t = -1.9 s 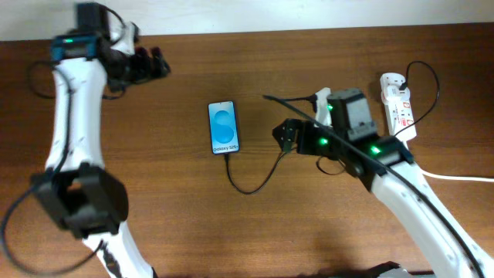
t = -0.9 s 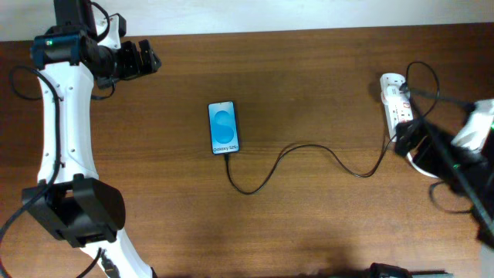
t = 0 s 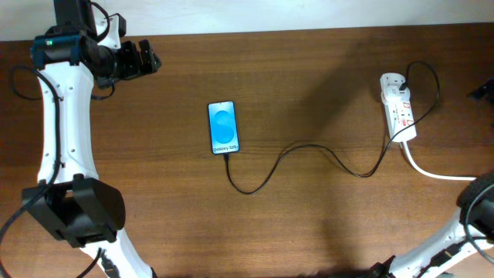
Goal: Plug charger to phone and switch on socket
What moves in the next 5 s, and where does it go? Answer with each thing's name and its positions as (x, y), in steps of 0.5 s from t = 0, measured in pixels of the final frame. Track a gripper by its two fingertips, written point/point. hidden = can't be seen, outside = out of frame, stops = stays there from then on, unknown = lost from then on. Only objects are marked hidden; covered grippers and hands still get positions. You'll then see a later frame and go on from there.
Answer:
robot's right gripper: (467, 96)/(492, 124) (420, 93)/(445, 115) (407, 101)/(432, 121) (406, 103)/(430, 124) (403, 106)/(428, 127) (467, 93)/(492, 123) (399, 97)/(445, 108) (379, 106)/(424, 111) (379, 106)/(424, 111) (361, 67)/(415, 45) (341, 149)/(388, 130)

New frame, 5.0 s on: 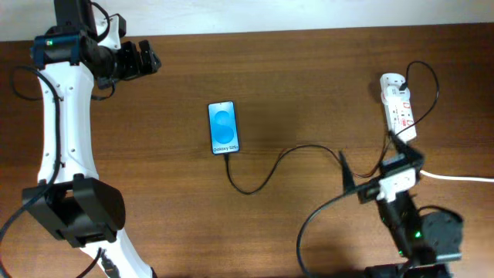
robot's left gripper: (125, 77)/(159, 65) (125, 77)/(159, 65) (125, 77)/(159, 65) (120, 74)/(156, 66) (118, 115)/(163, 121) (133, 162)/(176, 169) (132, 174)/(174, 178) stops
robot's right gripper: (341, 149)/(388, 130) (327, 177)/(366, 161) stops

